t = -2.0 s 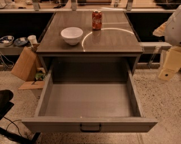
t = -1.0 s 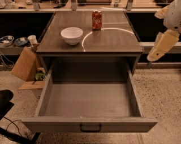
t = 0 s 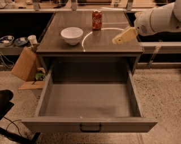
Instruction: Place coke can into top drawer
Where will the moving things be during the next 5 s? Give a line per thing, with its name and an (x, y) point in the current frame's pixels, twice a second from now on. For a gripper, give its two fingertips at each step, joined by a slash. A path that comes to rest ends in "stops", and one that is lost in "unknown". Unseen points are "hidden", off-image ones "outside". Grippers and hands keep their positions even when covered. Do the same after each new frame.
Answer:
red coke can: (97, 20) (97, 20) (97, 20) (97, 20) (97, 20) (97, 20) (97, 20) (97, 20) (97, 20) (98, 19) (102, 15)
robot gripper with cream fingers: (113, 42)/(135, 14) (113, 37)/(136, 11) (106, 33)/(130, 10) (101, 22)/(126, 8) (98, 18)/(121, 8) (96, 17)/(117, 8) (95, 17)/(115, 8) (91, 18)/(109, 10) (89, 18)/(104, 12) (93, 16)/(102, 13) (97, 12)/(105, 9)

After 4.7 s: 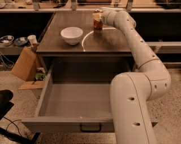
red coke can: (98, 19) (104, 14) (109, 8) (122, 3) (133, 12) (139, 23) (140, 32) (138, 34) (124, 49) (105, 66) (91, 76)
robot gripper with cream fingers: (94, 16)/(102, 13) (98, 10)/(107, 7) (103, 5)/(112, 1) (117, 1)/(126, 0) (127, 10)/(137, 5) (132, 22)/(144, 14) (134, 31)/(145, 22) (133, 34)/(143, 24) (119, 49)/(126, 39) (99, 68)/(104, 56) (86, 78)/(90, 66)

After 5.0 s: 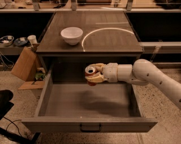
red coke can: (91, 76) (90, 78) (90, 86) (89, 92) (89, 92) (89, 92) (90, 95) stops
robot gripper with cream fingers: (86, 78)/(90, 66) (85, 80)/(89, 69) (84, 88)/(87, 76) (84, 95)/(87, 82) (84, 95)/(87, 82) (85, 97)/(88, 80) (87, 105)/(92, 74) (87, 104)/(92, 73) (95, 96)/(98, 63) (107, 86)/(105, 50) (120, 75)/(110, 39)

